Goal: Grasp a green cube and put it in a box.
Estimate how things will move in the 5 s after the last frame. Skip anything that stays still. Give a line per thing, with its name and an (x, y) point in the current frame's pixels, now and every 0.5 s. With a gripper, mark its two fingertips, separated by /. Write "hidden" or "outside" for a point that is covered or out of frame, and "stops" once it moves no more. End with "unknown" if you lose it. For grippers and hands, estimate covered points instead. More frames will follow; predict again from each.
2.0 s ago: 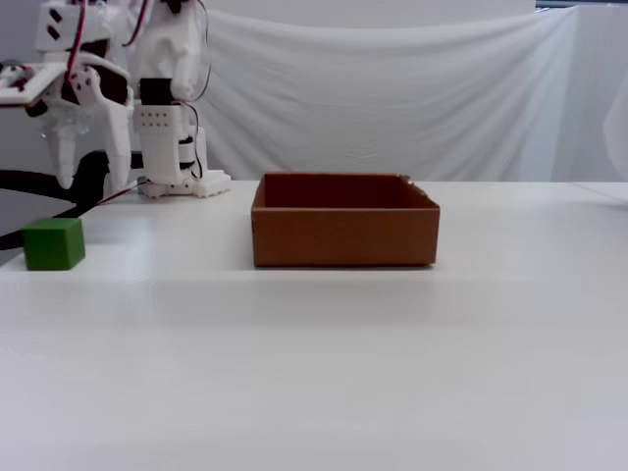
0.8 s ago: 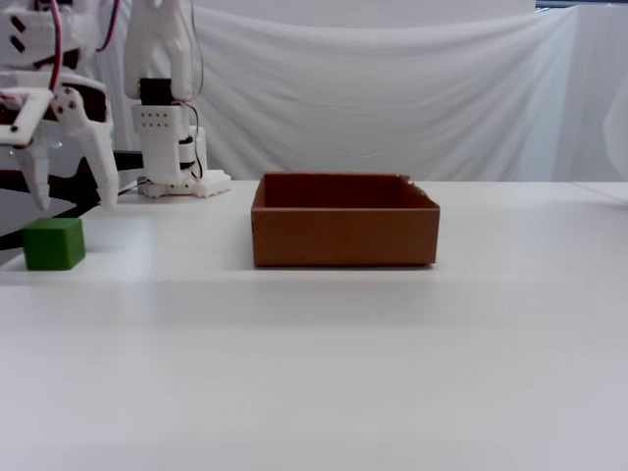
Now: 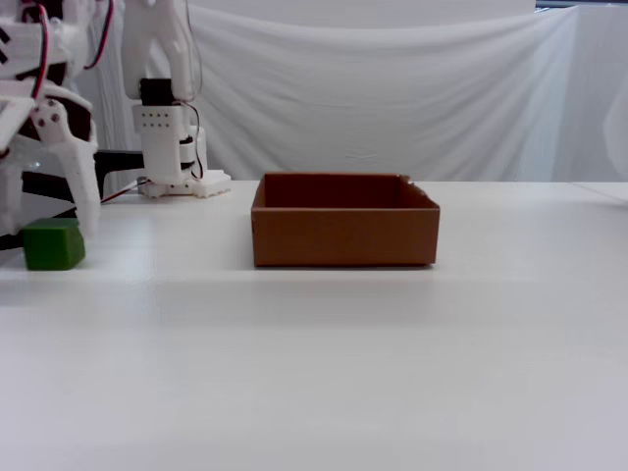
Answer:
green cube: (54, 243) (54, 243) (53, 243) (49, 244) (61, 232) (142, 171) (262, 139) (314, 190) (321, 208) (320, 214) (320, 217)
white robot gripper: (13, 234)/(89, 236) (13, 239)/(89, 243) (19, 247)/(86, 252) (21, 251)/(79, 256) (35, 237)/(89, 244) (119, 183)/(175, 192) (242, 150)/(288, 149) (291, 195)/(339, 195) (285, 189)/(335, 188) (269, 165)/(321, 162) (233, 161)/(280, 157)

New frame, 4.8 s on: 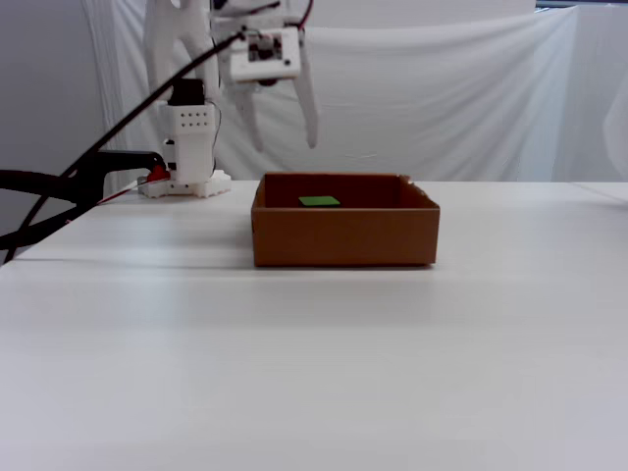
white robot gripper: (260, 150)/(312, 147) (192, 176)/(231, 172) (138, 197)/(167, 191) stops

